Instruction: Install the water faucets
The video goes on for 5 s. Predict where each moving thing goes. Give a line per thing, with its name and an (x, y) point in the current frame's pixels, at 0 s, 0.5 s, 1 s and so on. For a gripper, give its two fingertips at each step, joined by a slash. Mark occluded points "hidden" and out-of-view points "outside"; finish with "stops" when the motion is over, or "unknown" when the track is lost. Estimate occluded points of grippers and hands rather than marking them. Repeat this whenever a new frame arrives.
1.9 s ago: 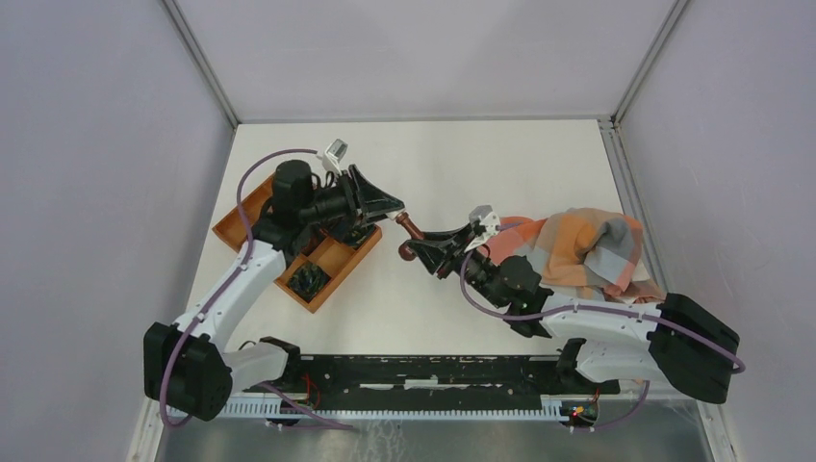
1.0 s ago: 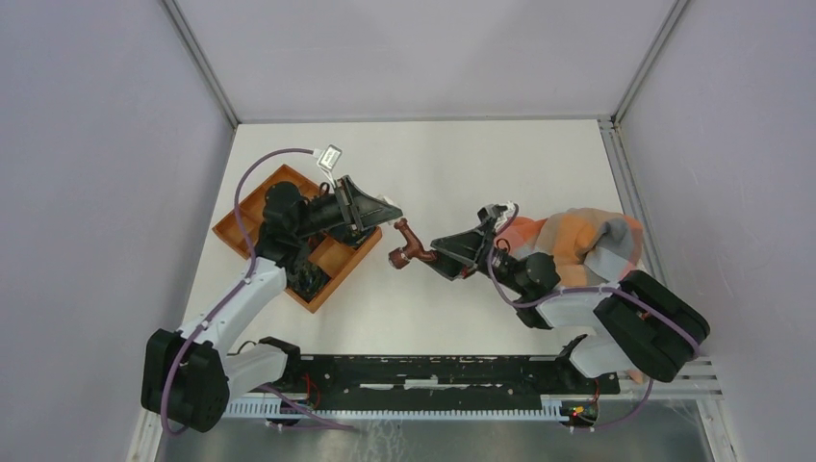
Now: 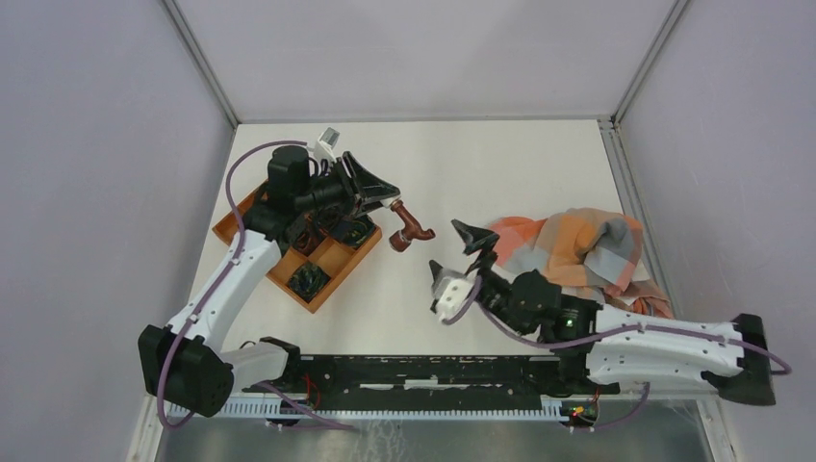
robot's right gripper: (432, 258)/(453, 220) (429, 247)/(428, 232) (423, 233)/(417, 227) (411, 227)/(409, 224) (407, 225)/(415, 216) (412, 225)/(415, 221) (447, 224)/(444, 227) (427, 239)/(459, 207) (418, 265)/(439, 228) (409, 239)/(424, 221) (408, 230)/(415, 224)

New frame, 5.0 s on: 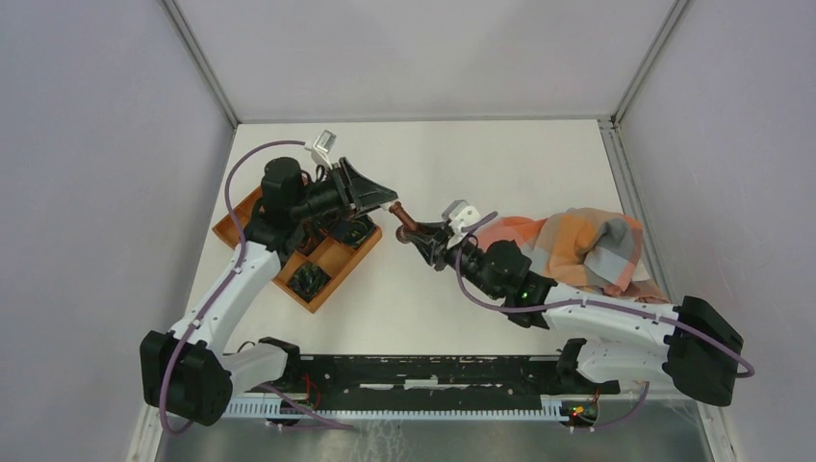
reddish-brown faucet: (407, 225) (407, 238) (407, 246) (408, 226) stops
robot's left gripper: (393, 199)/(397, 195) (393, 211)/(395, 212) (393, 211)/(395, 212) (391, 192)/(393, 191) (391, 192)/(393, 190) (390, 181)/(393, 177) (392, 185)/(394, 180) (391, 187)/(392, 183) stops
robot's right gripper: (408, 230)/(414, 224) (407, 245)/(406, 247) (439, 247)/(430, 253) (438, 251)/(453, 228) (406, 277)/(424, 241) (425, 265)/(452, 230) (385, 271)/(406, 230) (380, 287)/(394, 242) (391, 303)/(399, 253) (389, 261)/(413, 216) (397, 230)/(424, 205)

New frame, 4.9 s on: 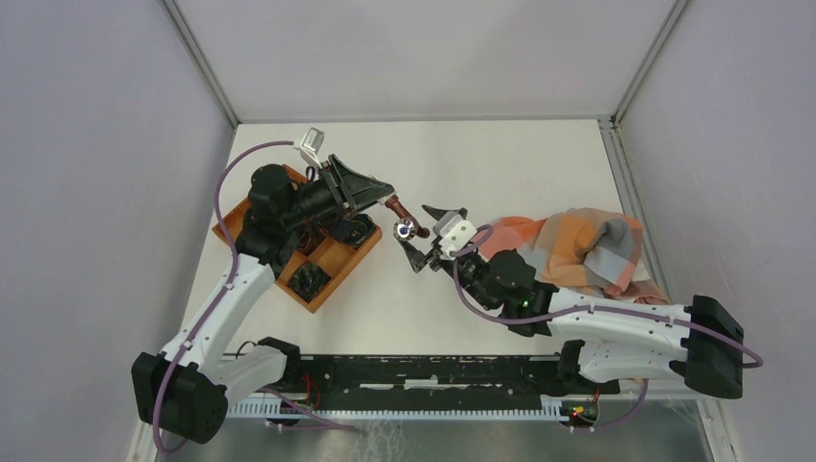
reddish-brown faucet: (407, 221) (414, 217) (414, 221) (417, 223) (417, 224) (416, 233) (413, 237) (411, 233) (409, 228) (417, 217) (423, 213)
white pipe elbow fitting: (383, 195) (384, 197) (381, 202) (384, 203) (387, 204) (389, 213) (389, 217) (388, 211) (387, 205) (396, 195) (405, 193)
robot's left gripper: (390, 192)/(393, 187) (390, 193)/(393, 188) (386, 200)/(389, 200) (389, 193)/(391, 193) (394, 200)/(398, 195) (393, 210)/(399, 204) (394, 218)/(400, 211) (396, 210)/(401, 203) (395, 210)/(400, 202) (405, 199)/(410, 191) (412, 198)/(420, 191)
robot's right gripper: (395, 232)/(422, 205) (412, 218)/(423, 210) (416, 222)/(414, 223) (443, 239)/(441, 239) (424, 276)/(448, 236) (439, 255)/(451, 232) (422, 240)/(421, 227) (419, 230)/(419, 228) (410, 233)/(416, 225) (395, 250)/(421, 219) (429, 265)/(461, 237)

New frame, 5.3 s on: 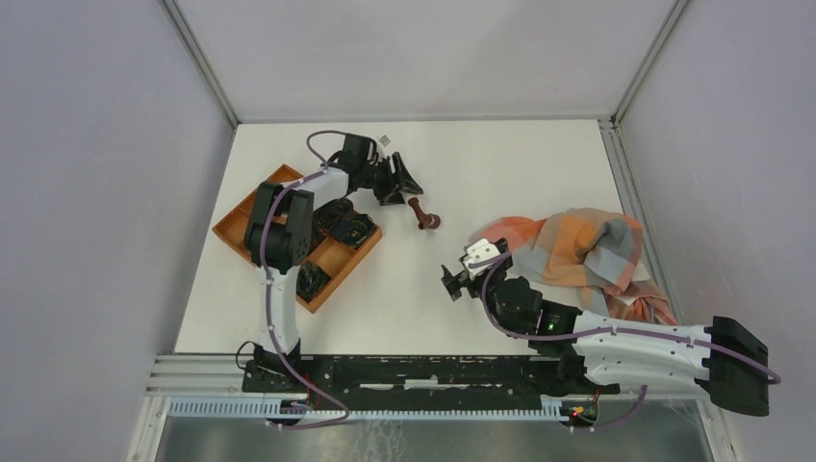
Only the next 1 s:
robot's left gripper: (409, 200)/(423, 191) (381, 158)/(408, 151) (332, 196)/(363, 190)
robot's right gripper: (443, 264)/(478, 241) (460, 245)/(498, 229) (476, 210)/(517, 202)

